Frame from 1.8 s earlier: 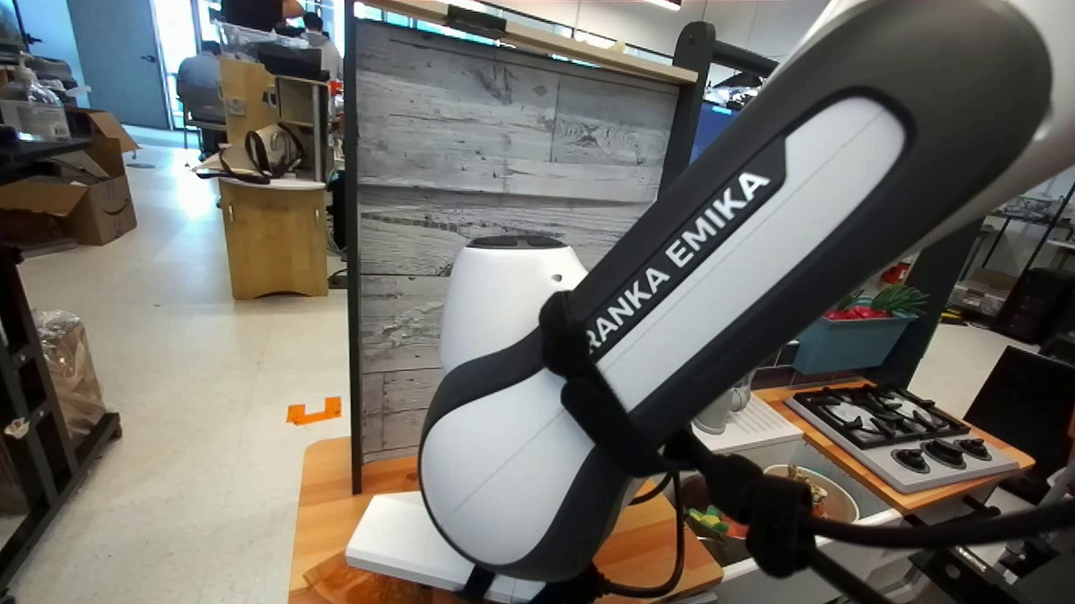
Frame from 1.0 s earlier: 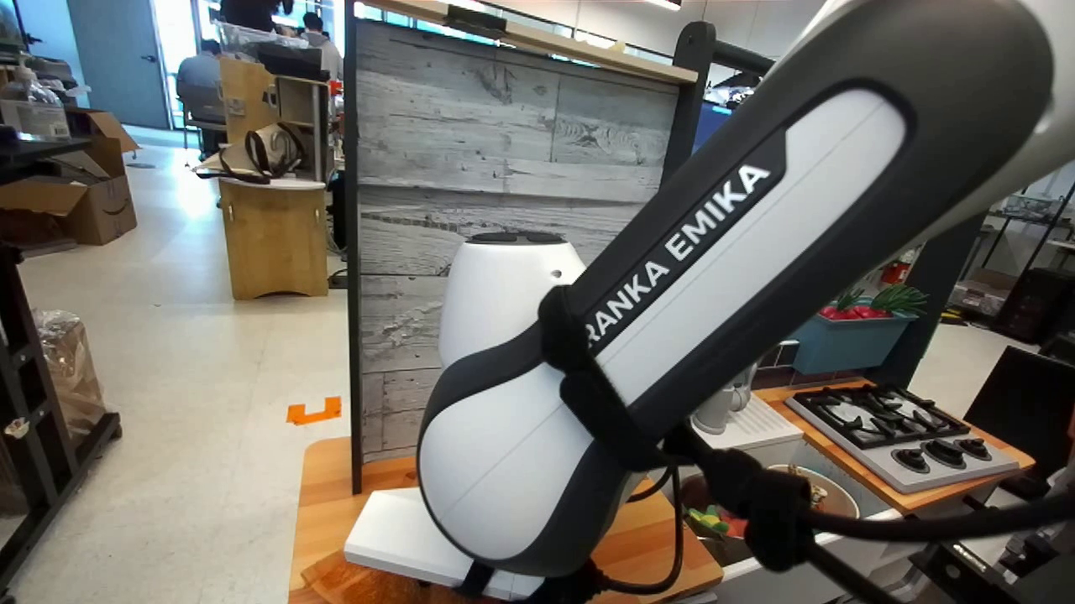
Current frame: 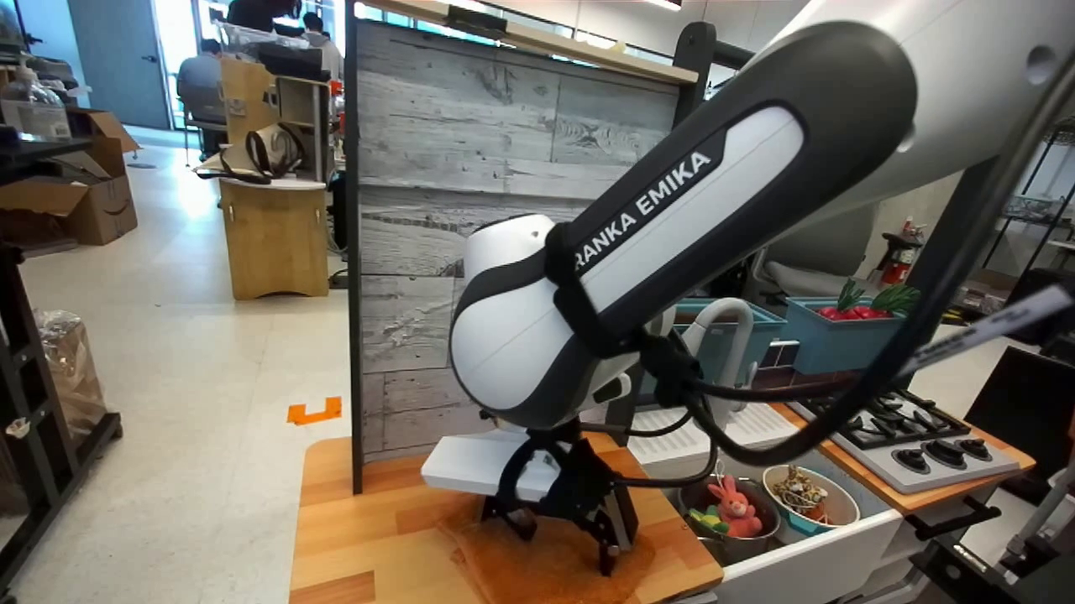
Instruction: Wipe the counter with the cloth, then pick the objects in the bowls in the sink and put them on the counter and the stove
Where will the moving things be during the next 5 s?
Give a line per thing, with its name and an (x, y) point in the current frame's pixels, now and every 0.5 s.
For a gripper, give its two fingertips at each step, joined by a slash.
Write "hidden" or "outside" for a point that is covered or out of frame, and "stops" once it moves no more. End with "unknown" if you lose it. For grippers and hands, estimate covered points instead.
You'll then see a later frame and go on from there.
orange cloth: (544, 552) (500, 533) (410, 556) (445, 545) (554, 513) (425, 573) (490, 569) (569, 559) (571, 574) (432, 596) (557, 547)
gripper: (607, 572)/(530, 558) (604, 520)/(541, 494) (455, 586)/(378, 550) (485, 570)/(420, 527) (602, 535)/(542, 498) outside/(435, 577) outside/(435, 591) outside/(550, 551) outside/(553, 553) outside/(434, 586) (600, 577)/(544, 522)

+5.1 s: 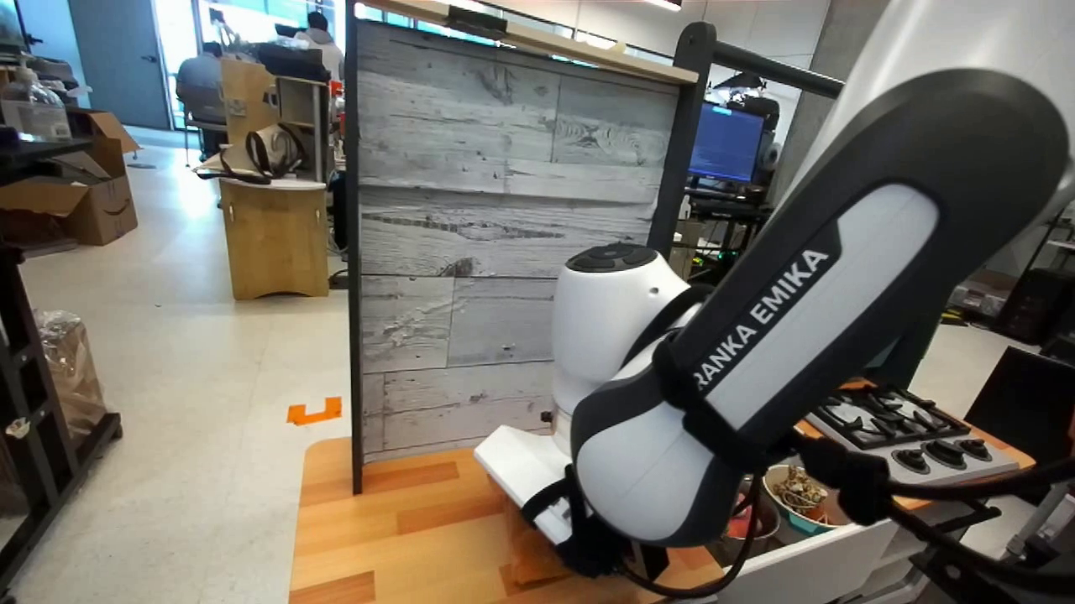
orange cloth: (576, 540) (528, 552) (486, 569) (543, 545) (521, 561) (424, 591) (554, 580) (630, 581) (563, 596) (609, 574) (571, 524)
gripper: (616, 571)/(562, 517) (603, 565)/(549, 512) (517, 591)/(462, 533) (586, 576)/(537, 517) (564, 580)/(513, 521) outside/(402, 561) outside/(540, 548) outside/(647, 544) outside/(558, 570) outside/(618, 550) (619, 576)/(575, 509)

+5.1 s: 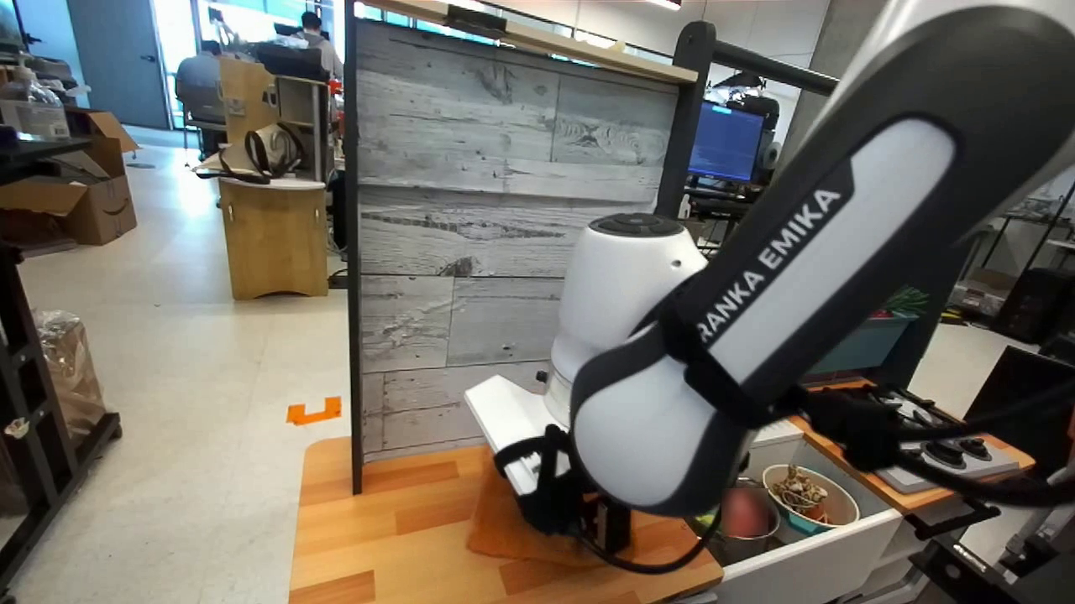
gripper: (586, 546)/(546, 484) (572, 516)/(509, 472) (626, 436)/(527, 413) (682, 421)/(559, 422) (715, 447)/(591, 472) (728, 478)/(589, 509) (752, 448)/(654, 489) (772, 547)/(679, 555) (803, 588)/(710, 589) (811, 476)/(727, 476) (824, 446)/(745, 446)

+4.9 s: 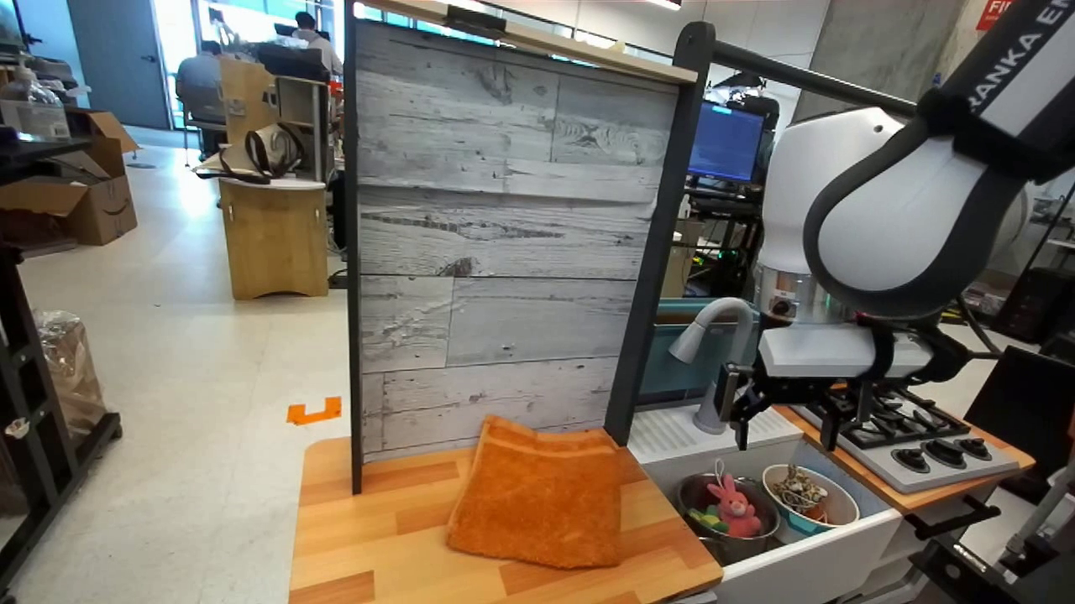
gripper: (825, 446)/(745, 446) (810, 447)/(741, 454) (785, 478)/(725, 490) (784, 490)/(722, 504) (767, 515)/(726, 525) (760, 497)/(715, 509) (755, 474)/(693, 489) (753, 500)/(697, 515) (743, 505)/(692, 522) (736, 509)/(696, 522) (717, 519)/(712, 521)

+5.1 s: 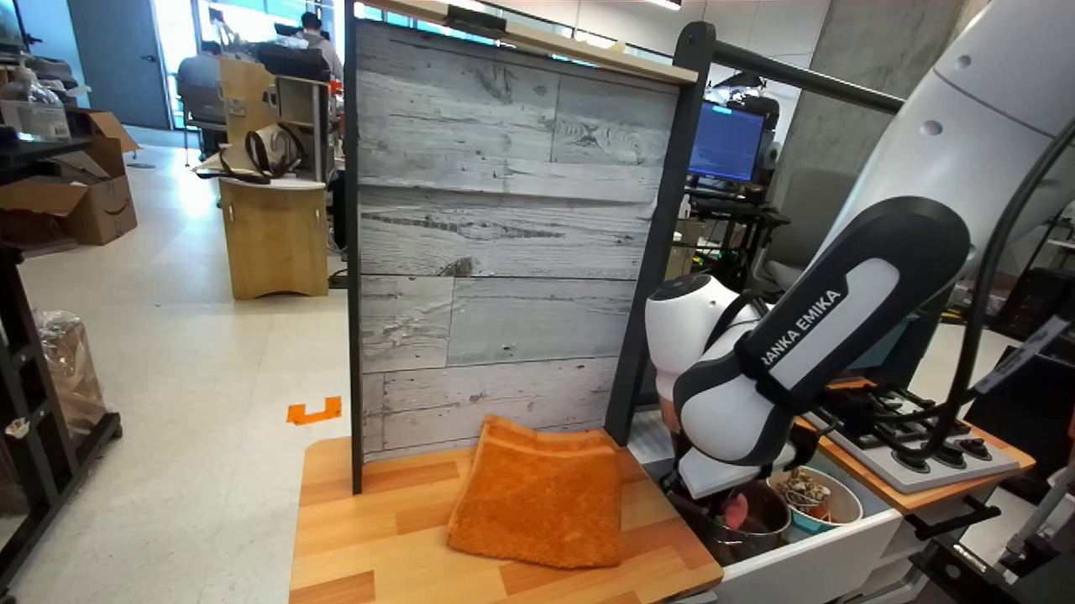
pink and green plush bunny: (724, 512) (737, 498) (775, 434) (828, 379) (864, 368) (862, 373) (863, 384) (862, 396) stops
gripper: (717, 519)/(715, 520) (734, 501)/(732, 502) (757, 423)/(754, 424) (835, 382)/(832, 382) (861, 350)/(859, 350) (858, 373)/(856, 372) (869, 381)/(855, 375) (886, 394)/(846, 381) (936, 410)/(858, 402) (927, 417)/(851, 415) (902, 410)/(839, 420)

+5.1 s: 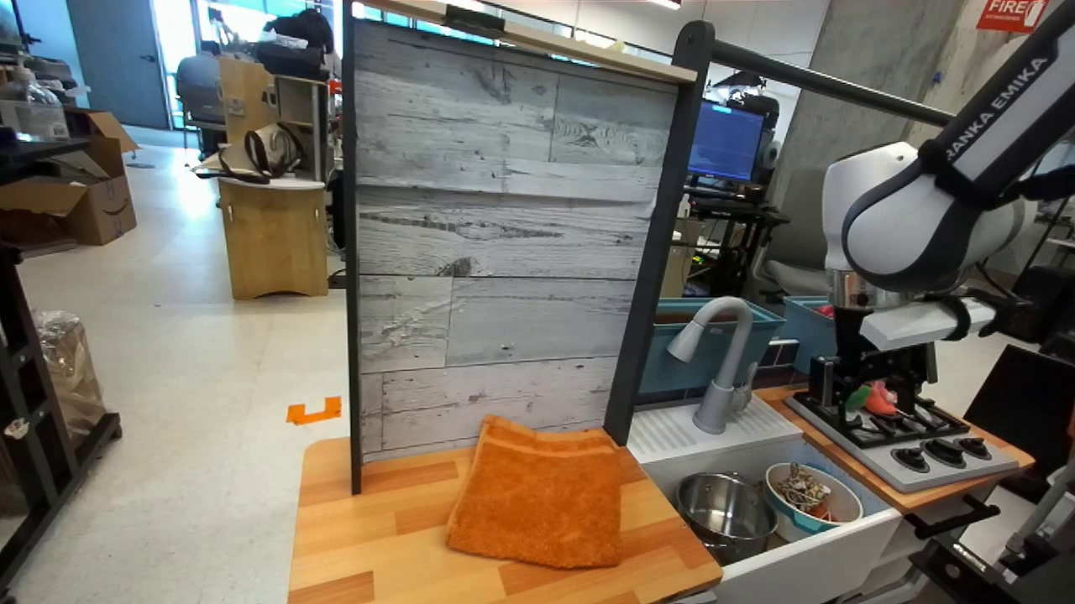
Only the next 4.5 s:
leopard-print plush toy: (803, 492) (803, 492) (803, 492) (808, 494) (800, 487) (801, 456) (741, 430) (617, 467) (559, 523) (518, 580)
gripper: (907, 413)/(844, 428) (887, 413)/(825, 428) (851, 455)/(794, 465) (837, 490)/(804, 495) (809, 488)/(808, 488) (829, 465)/(828, 465) (764, 423)/(764, 423) (648, 480)/(647, 481) (558, 462)/(549, 463) (614, 440)/(583, 444)

